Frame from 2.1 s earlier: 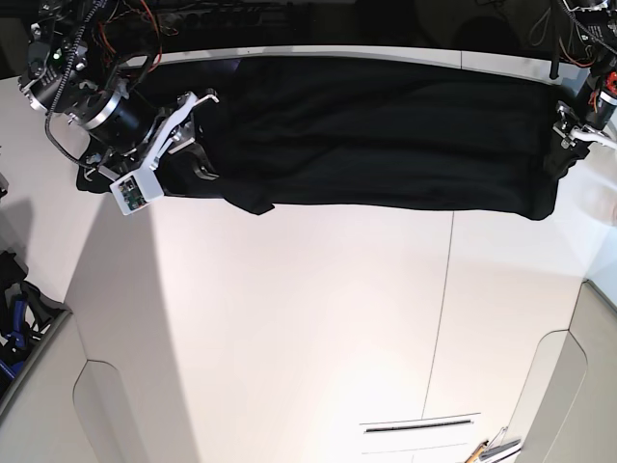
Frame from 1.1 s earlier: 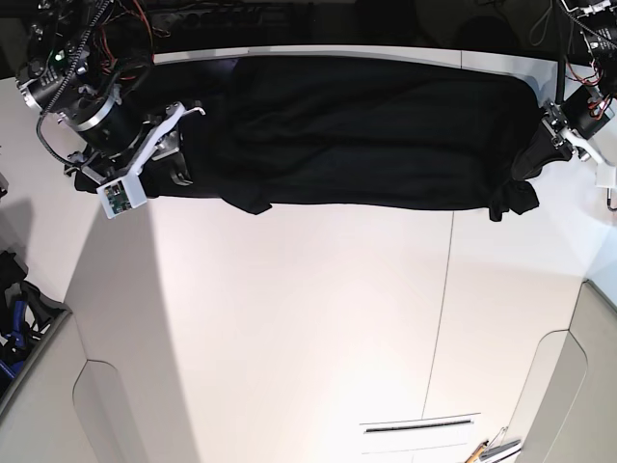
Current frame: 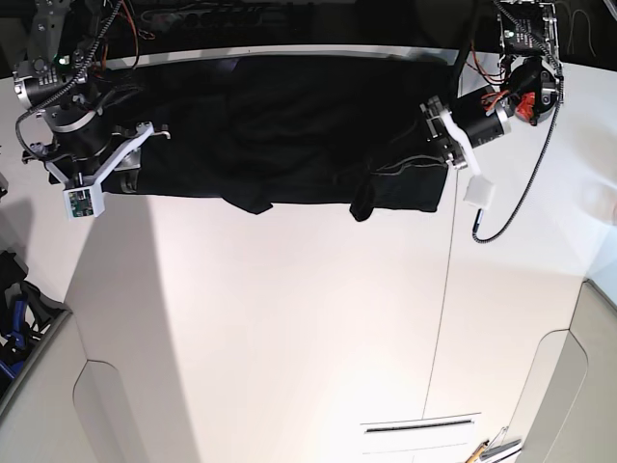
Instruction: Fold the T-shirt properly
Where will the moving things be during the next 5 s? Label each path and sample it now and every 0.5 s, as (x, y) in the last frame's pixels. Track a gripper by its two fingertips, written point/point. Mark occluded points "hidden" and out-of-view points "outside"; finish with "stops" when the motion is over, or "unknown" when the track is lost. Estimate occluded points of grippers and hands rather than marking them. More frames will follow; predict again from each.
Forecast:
robot's left gripper: (375, 167)/(374, 167) (333, 160)/(331, 159) (322, 173)/(312, 166) (321, 182)/(310, 173) (336, 190)/(321, 179) (336, 191)/(321, 180) (338, 188)/(322, 177) (338, 189)/(322, 178) (338, 190)/(322, 178) (368, 221)/(349, 206) (446, 187)/(426, 178)
robot's right gripper: (131, 194)/(102, 197) (131, 194)/(101, 197) (131, 194)/(101, 197) (131, 194)/(101, 197) (82, 195)/(54, 195) (58, 198)/(35, 195) (101, 186)/(80, 179) (94, 150)/(74, 144) (104, 154)/(87, 148) (97, 151)/(96, 151) (102, 173)/(101, 173)

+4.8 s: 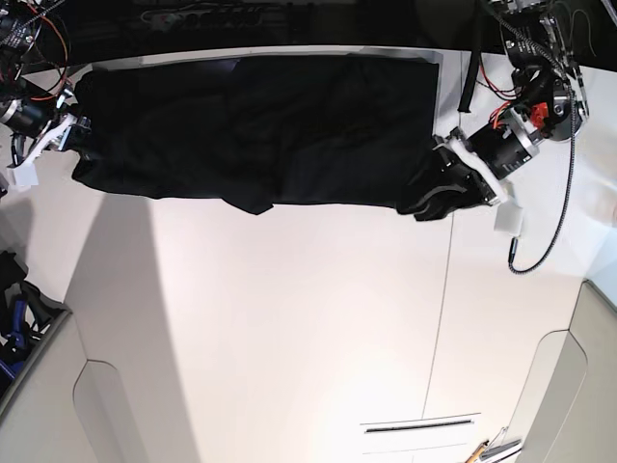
black T-shirt: (259, 130) (272, 130) (307, 132) (328, 133) (330, 134) (330, 135) (329, 136) (329, 135) (335, 136) (353, 143) (367, 144)
robot's left gripper: (413, 220)/(394, 209) (481, 155)/(459, 148) (478, 136)/(458, 131) (476, 120)/(456, 115) stops
robot's right gripper: (106, 160)/(105, 159) (144, 168)/(144, 168) (276, 150)/(275, 150) (389, 221)/(388, 222) (426, 190)/(408, 205) (420, 165)/(397, 193) (353, 97)/(330, 123) (371, 73)/(344, 103) (360, 115)/(359, 116) (398, 164)/(396, 165) (436, 154)/(420, 168)

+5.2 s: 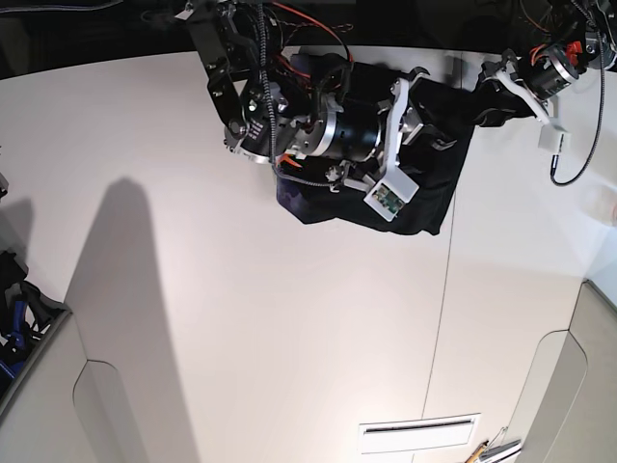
black T-shirt: (372, 144) (380, 143) (377, 144) (377, 144) (392, 147) (411, 155) (386, 172) (321, 210) (224, 221) (130, 198) (113, 184)
robot's left gripper: (480, 128)/(461, 123) (516, 157)/(495, 150) (436, 184)/(426, 177) (282, 134)/(281, 133) (371, 167)/(370, 167) (379, 201)/(379, 201) (519, 206)/(518, 206) (519, 202)/(518, 202) (515, 205)/(514, 205) (509, 208)/(508, 208) (510, 211)/(509, 211)
robot's right gripper: (452, 148)/(433, 168) (452, 187)/(433, 210) (308, 245)/(307, 245) (224, 223)/(224, 223) (239, 223)/(238, 223) (386, 171)/(385, 172) (415, 175)/(415, 176) (352, 197)/(352, 197) (190, 226)/(190, 225) (108, 178)/(108, 178) (70, 266)/(70, 265)

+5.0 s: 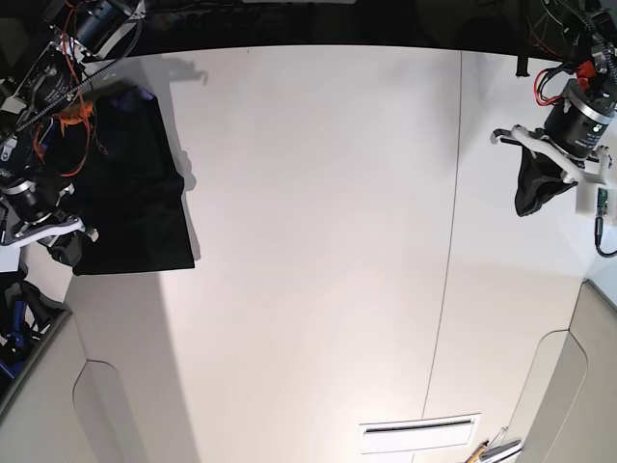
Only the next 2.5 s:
robot's left gripper: (510, 211)/(509, 211) (545, 164)/(545, 164) (533, 17)/(532, 17) outside outside (413, 20)/(412, 20)
robot's right gripper: (70, 263)/(70, 263) (81, 187)/(81, 187) (85, 28)/(85, 28) outside outside (234, 3)/(234, 3)

